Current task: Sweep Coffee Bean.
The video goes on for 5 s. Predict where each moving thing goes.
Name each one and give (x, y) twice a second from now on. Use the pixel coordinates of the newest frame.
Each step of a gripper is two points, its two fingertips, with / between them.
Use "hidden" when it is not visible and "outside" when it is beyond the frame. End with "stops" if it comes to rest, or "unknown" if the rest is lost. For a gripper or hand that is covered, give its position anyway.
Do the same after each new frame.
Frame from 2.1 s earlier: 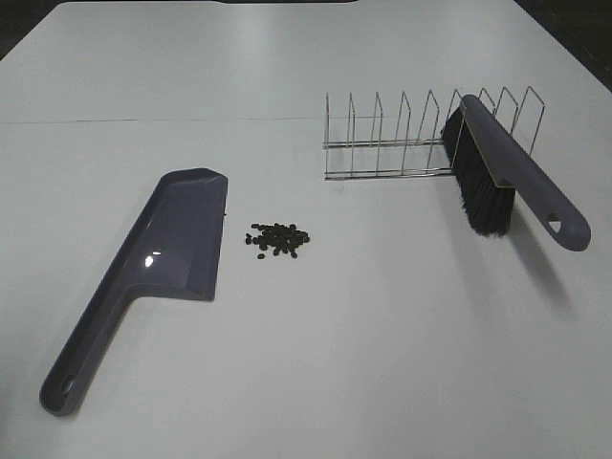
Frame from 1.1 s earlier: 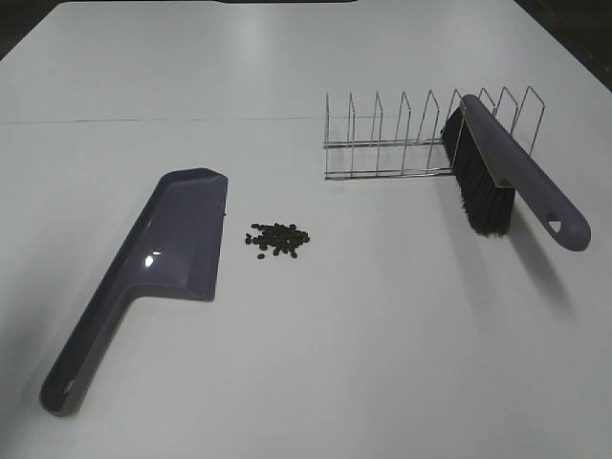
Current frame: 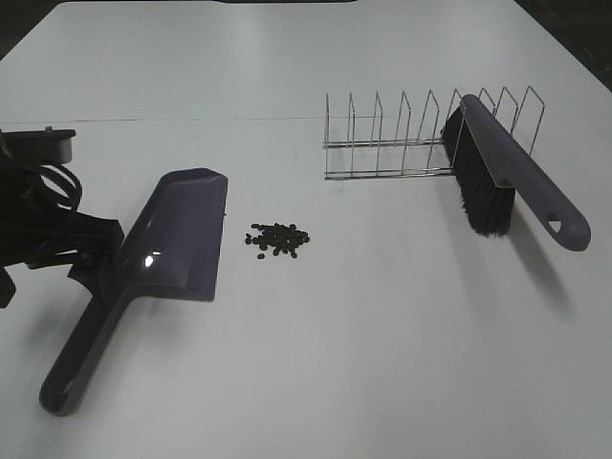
purple-gray dustpan: (147, 270) (147, 270) (147, 270) (147, 270) (150, 270) (146, 266) (125, 232) (126, 232) (101, 217) (116, 224) (158, 232)
left gripper: (5, 305)/(106, 305) (31, 311)/(130, 310) (45, 309)/(139, 312) (55, 329)/(144, 333) (82, 332)/(120, 337) (74, 327)/(111, 333) (38, 292)/(75, 301) (34, 278)/(60, 293) (9, 266)/(35, 281) (20, 261)/(42, 278) (65, 256)/(86, 273)

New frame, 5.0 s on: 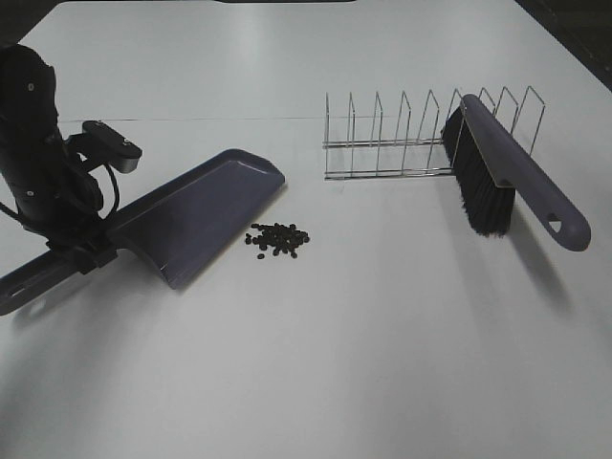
purple-gray brush with black bristles: (505, 176) (505, 176) (505, 176) (505, 176) (505, 176) (506, 177) (510, 181) (518, 168) (536, 122) (559, 101) (582, 83)
right gripper: outside outside (496, 85)/(591, 83) (477, 102)/(567, 101) (454, 133)/(532, 131) (454, 162)/(518, 157) (472, 167)/(515, 161) (488, 160)/(521, 151) (505, 118)/(539, 108) (529, 97)/(564, 84) (554, 72)/(591, 58)

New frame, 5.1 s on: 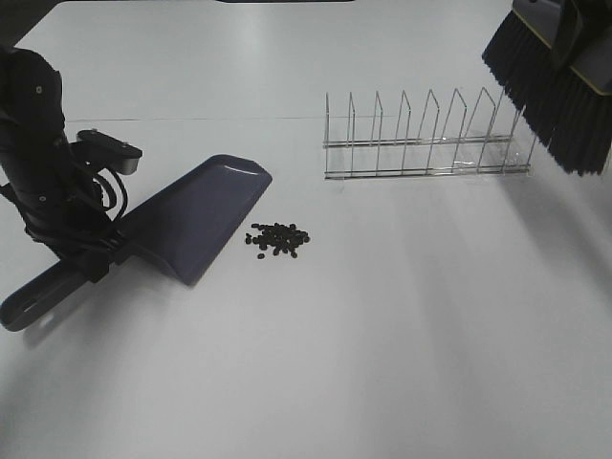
purple-gray dustpan: (154, 236) (158, 237) (162, 239) (166, 245) (168, 254) (171, 262) (173, 264) (173, 264) (173, 264) (154, 243) (125, 239)
purple-gray brush with black bristles: (585, 80) (554, 132) (522, 184) (458, 210) (383, 226) (307, 243) (272, 234) (270, 198) (321, 174) (356, 128) (381, 77)
pile of dark coffee beans: (277, 239) (277, 239) (277, 239) (276, 240) (273, 241) (271, 242) (227, 244) (216, 245) (214, 245) (181, 221) (151, 216)
left gripper: (72, 265)/(95, 282) (75, 265)/(97, 283) (78, 266)/(100, 285) (81, 274)/(102, 294) (84, 285)/(105, 306) (86, 297)/(108, 318) (89, 299)/(111, 320) (89, 299)/(112, 320) (89, 299)/(112, 320) (74, 293)/(105, 306) (37, 293)/(70, 307)
right gripper: (557, 69)/(595, 54) (519, 122)/(558, 109) (482, 175)/(521, 164) (419, 199)/(457, 189) (348, 212)/(382, 202) (276, 225)/(308, 215) (245, 212)/(277, 205) (239, 181)/(274, 172) (286, 167)/(316, 154) (310, 120)/(345, 106) (317, 63)/(361, 45)

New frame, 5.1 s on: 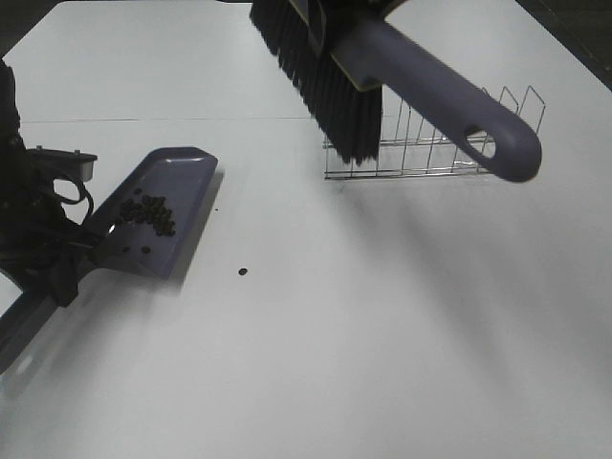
purple-gray dustpan: (121, 239) (164, 258) (179, 264) (170, 265) (140, 245) (120, 231) (107, 229) (104, 228) (104, 233) stops
purple-gray brush with black bristles: (384, 70) (373, 182) (316, 220) (253, 211) (305, 146) (406, 136) (502, 160) (571, 190) (585, 198) (577, 193) (567, 188)
pile of dark coffee beans: (147, 216) (198, 233) (215, 239) (204, 240) (170, 221) (148, 207) (134, 202) (128, 202) (127, 210) stops
left gripper: (32, 294)/(65, 307) (78, 304)/(110, 320) (96, 308)/(127, 326) (88, 311)/(120, 328) (56, 296)/(89, 310) (35, 284)/(69, 296) (24, 282)/(60, 291) (29, 286)/(66, 293) (35, 292)/(73, 298) (22, 248)/(74, 254) (0, 169)/(76, 177)
right gripper: (318, 55)/(363, 36) (322, 171)/(361, 156) (279, 202)/(313, 191) (223, 189)/(257, 181) (271, 125)/(307, 117) (368, 120)/(405, 108) (461, 151)/(501, 136) (530, 183)/(572, 166) (542, 192)/(586, 174) (533, 188)/(577, 170) (523, 182)/(567, 165)

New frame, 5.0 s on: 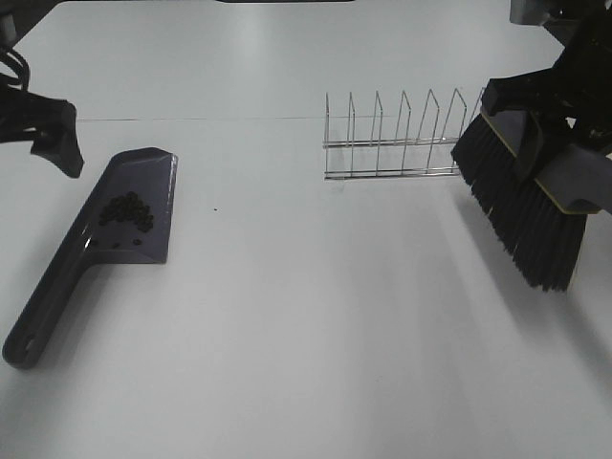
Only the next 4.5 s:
purple-gray brush with black bristles: (567, 188) (542, 188) (516, 187) (503, 169) (498, 160) (496, 161) (494, 163) stops
left gripper: (0, 169)/(76, 177) (0, 155)/(67, 162) (0, 142)/(58, 147) (0, 142)/(58, 147) (0, 142)/(58, 147) (0, 147)/(53, 152) (0, 163)/(38, 168) (0, 179)/(22, 184) outside outside
right gripper: (523, 182)/(567, 165) (504, 178)/(543, 166) (486, 175)/(518, 167) (478, 158)/(508, 153) (474, 148)/(506, 144) (471, 136)/(516, 133) (470, 102)/(539, 100) (470, 68)/(562, 68) (532, 189)/(600, 188) outside

